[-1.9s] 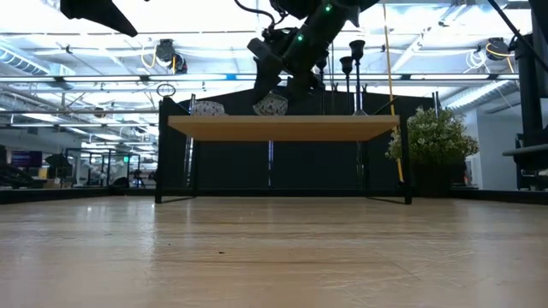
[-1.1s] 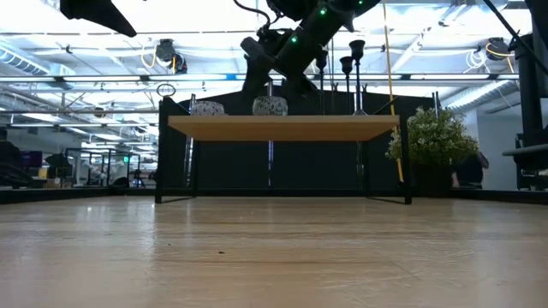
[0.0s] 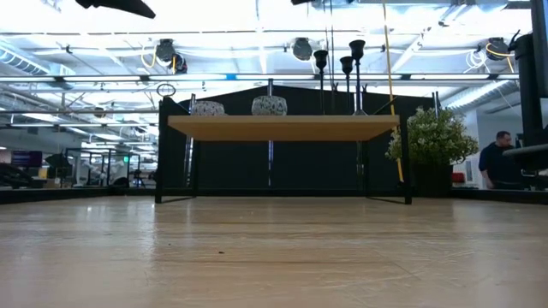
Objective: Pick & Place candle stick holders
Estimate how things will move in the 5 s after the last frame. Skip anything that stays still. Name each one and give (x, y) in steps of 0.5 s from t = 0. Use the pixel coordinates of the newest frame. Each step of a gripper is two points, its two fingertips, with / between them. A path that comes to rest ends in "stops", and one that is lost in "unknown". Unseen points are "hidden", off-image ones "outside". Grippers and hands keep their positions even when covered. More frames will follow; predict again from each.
robot's left gripper: (158, 18)/outside (230, 15)/outside (268, 59)/(301, 49) (249, 81)/(285, 77) (245, 85)/(283, 79) (250, 86)/(288, 82) (251, 90)/(289, 85) (255, 104)/(293, 101) (254, 109)/(291, 106) (254, 115)/(290, 112) (256, 116)/(284, 114)
robot's right gripper: (283, 3)/(292, 14) outside outside outside outside stops

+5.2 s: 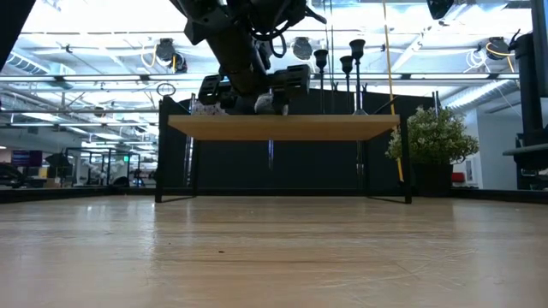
robot's left gripper: (258, 116)/(283, 114) (263, 114)/(287, 111) (280, 74)/(301, 65) (273, 82)/(299, 67) (265, 96)/(293, 79) (263, 98)/(291, 81) (269, 97)/(294, 78) (269, 96)/(293, 79) (271, 96)/(298, 74) (263, 107)/(291, 86) (265, 110)/(292, 90)
robot's right gripper: (386, 4)/(386, 4) (386, 5)/(386, 5) (386, 9)/(386, 9) (386, 8)/(386, 8) (386, 8)/(386, 8) (386, 8)/(386, 8) (386, 8)/(386, 9) (386, 9)/(386, 9) (385, 10)/(385, 10) (385, 10)/(385, 10) (382, 15)/(382, 15)

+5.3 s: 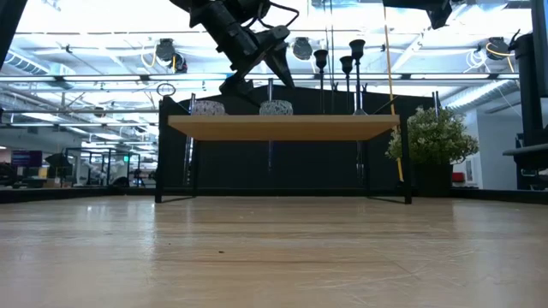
patterned glass candle holder: (276, 110) (276, 110) (276, 110) (276, 110) (275, 110) (273, 111) (274, 111) (271, 111) (268, 111) (265, 110) (247, 111)
robot's left gripper: (268, 108)/(292, 89) (268, 110)/(292, 91) (266, 115)/(290, 98) (264, 125)/(289, 115) (263, 124)/(289, 117) (266, 120)/(291, 115) (272, 129)/(297, 124) (268, 131)/(291, 128) (269, 131)/(288, 129) (266, 124)/(285, 122) (261, 116)/(278, 114)

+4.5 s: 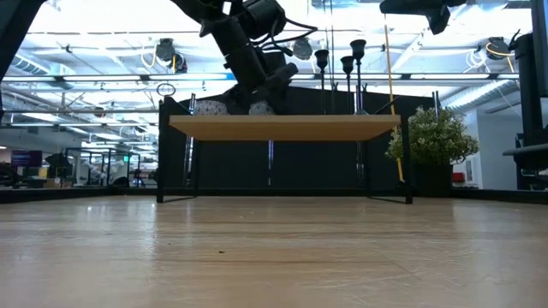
patterned glass candle holder: (265, 110) (247, 111) (246, 111) stops
robot's left gripper: (266, 124)/(285, 122) (261, 116)/(278, 114) (265, 112)/(279, 111) (276, 81)/(285, 77) (269, 91)/(270, 91) (269, 108)/(269, 108) (257, 120)/(257, 120) (264, 104)/(264, 103) (247, 26)/(247, 26) (186, 9)/(186, 9) (140, 58)/(140, 58)
robot's right gripper: (379, 22)/(379, 22) (379, 22)/(379, 22) (379, 22)/(379, 22) (380, 23)/(380, 23) (380, 23)/(380, 23) (380, 23)/(380, 23) (380, 23)/(380, 23) (380, 23)/(380, 23) (381, 25)/(381, 25) (394, 30)/(394, 30) (413, 54)/(413, 54)

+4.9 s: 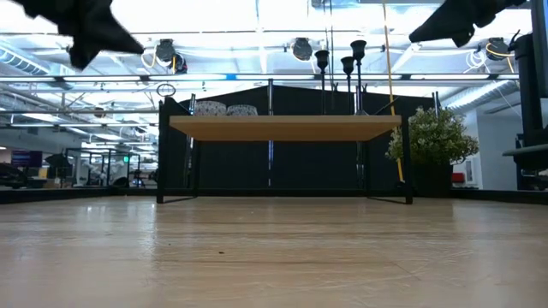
robot's left gripper: (146, 50)/(146, 50) (118, 53)/(118, 53) (106, 54)/(105, 53) (104, 64)/(103, 64) (101, 92)/(98, 90) (99, 98)/(97, 95) stops
robot's right gripper: (410, 50)/(410, 50) (418, 60)/(418, 60) (435, 53)/(435, 53) (439, 85)/(439, 85) (443, 114)/(443, 114) (456, 122)/(456, 122) stops

